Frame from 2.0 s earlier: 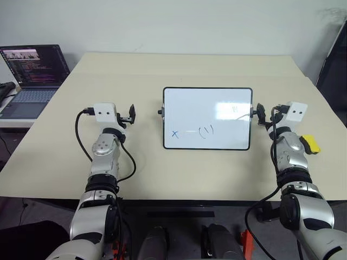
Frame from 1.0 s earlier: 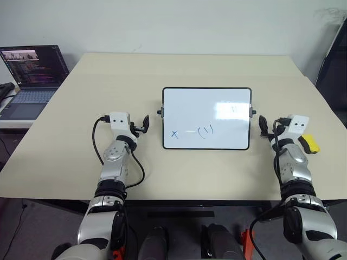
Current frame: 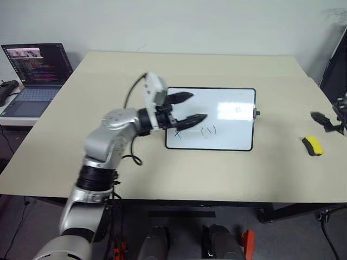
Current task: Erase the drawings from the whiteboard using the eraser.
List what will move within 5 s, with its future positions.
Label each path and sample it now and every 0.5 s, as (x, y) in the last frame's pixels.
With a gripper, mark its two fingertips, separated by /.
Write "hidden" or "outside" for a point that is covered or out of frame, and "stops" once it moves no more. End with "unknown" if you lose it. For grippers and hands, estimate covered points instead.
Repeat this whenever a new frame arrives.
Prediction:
yellow and black eraser: (311, 145) (311, 145) (311, 145) (313, 145) (313, 144) (313, 144) (313, 144) (310, 138) (285, 107) (252, 97) (215, 105)
left gripper: (194, 94)/(208, 115) (231, 123)/(243, 145) (236, 124)/(248, 147) (237, 125)/(248, 148) (234, 126)/(246, 148) (233, 126)/(244, 149) (232, 126)/(243, 149) (229, 124)/(240, 147) (178, 114)/(192, 134) (134, 118)/(149, 138) (133, 117)/(148, 138)
right gripper: (311, 113)/(333, 102) (312, 132)/(335, 120) (309, 141)/(328, 136) (310, 143)/(322, 141) (310, 143)/(319, 140) (307, 144)/(318, 140) (303, 146)/(316, 141) (303, 139)/(315, 135) (279, 111)/(290, 104) (246, 103)/(257, 94) (210, 111)/(217, 100)

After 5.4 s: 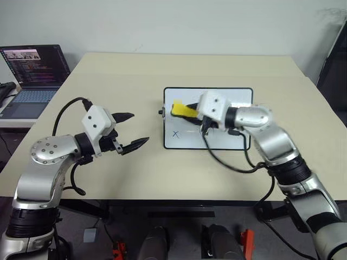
yellow and black eraser: (185, 111) (181, 120) (181, 131) (186, 134) (193, 127) (186, 143) (186, 130) (205, 110) (258, 108) (273, 109) (258, 111)
left gripper: (135, 115)/(150, 138) (136, 127)/(150, 149) (135, 131)/(148, 152) (135, 130)/(148, 151) (136, 128)/(149, 149) (137, 126)/(150, 147) (138, 123)/(151, 144) (139, 111)/(154, 133) (143, 111)/(157, 133) (145, 113)/(158, 136) (146, 116)/(159, 138)
right gripper: (182, 117)/(185, 106) (179, 126)/(181, 115) (181, 136)/(180, 125) (185, 140)/(184, 129) (192, 133)/(192, 122) (186, 149)/(184, 138) (186, 135)/(185, 124) (203, 117)/(205, 105) (253, 115)/(260, 103) (268, 116)/(275, 103) (254, 118)/(260, 105)

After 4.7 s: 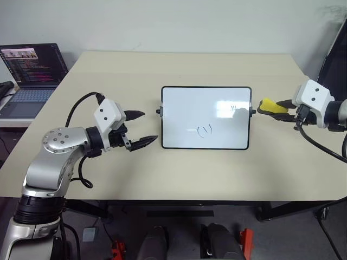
yellow and black eraser: (273, 108) (243, 114) (204, 122) (200, 130) (201, 130) (214, 121) (226, 118) (206, 127) (203, 132) (225, 125) (216, 123)
left gripper: (145, 113)/(158, 136) (146, 118)/(159, 140) (147, 122)/(159, 144) stops
right gripper: (268, 115)/(276, 102) (239, 121)/(244, 109) (202, 128)/(204, 116) (199, 136)/(200, 125) (201, 136)/(199, 125) (213, 127)/(212, 115) (226, 123)/(225, 112) (207, 133)/(204, 121) (204, 137)/(201, 127) (225, 130)/(222, 119) (216, 129)/(213, 117)

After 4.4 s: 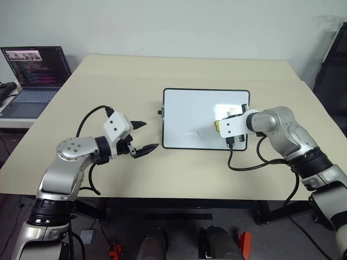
yellow and black eraser: (227, 125) (217, 123) (208, 122) (202, 124) (200, 138) (202, 122) (204, 117) (204, 116) (211, 117) (250, 110) (276, 104)
left gripper: (147, 123)/(159, 144) (147, 123)/(160, 144) (147, 123)/(160, 145) (148, 124)/(160, 145) (149, 124)/(161, 145) (149, 125)/(161, 145) (149, 124)/(162, 144) (150, 122)/(162, 143) (148, 120)/(160, 141) (141, 113)/(155, 135) (140, 110)/(154, 132)
right gripper: (227, 131)/(224, 119) (217, 129)/(215, 117) (208, 127)/(206, 116) (202, 129)/(201, 118) (200, 143)/(198, 132) (202, 127)/(200, 116) (204, 122)/(201, 111) (204, 121)/(202, 110) (210, 123)/(209, 111) (247, 116)/(251, 104) (272, 111)/(279, 99)

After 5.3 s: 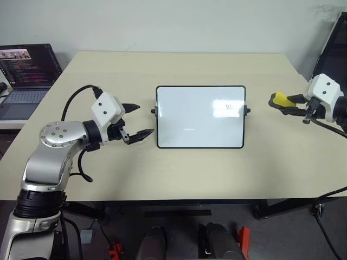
yellow and black eraser: (282, 102) (278, 93) (257, 96) (241, 96) (233, 106) (241, 107) (268, 80) (286, 93) (298, 131) (298, 134) (297, 135)
left gripper: (140, 107)/(155, 129) (142, 106)/(156, 129) (146, 107)/(159, 130) (148, 108)/(161, 131) (148, 109)/(161, 132) (148, 109)/(162, 132) (150, 107)/(164, 131) (180, 113)/(193, 137) (229, 123)/(240, 148) (216, 114)/(227, 138) (179, 86)/(196, 107)
right gripper: (279, 109)/(286, 97) (274, 100)/(282, 88) (253, 102)/(259, 91) (239, 102)/(243, 90) (232, 111)/(234, 100) (240, 113)/(243, 102) (264, 88)/(272, 75) (282, 99)/(291, 88) (294, 135)/(304, 125) (291, 129)/(302, 117) (282, 103)/(303, 92)

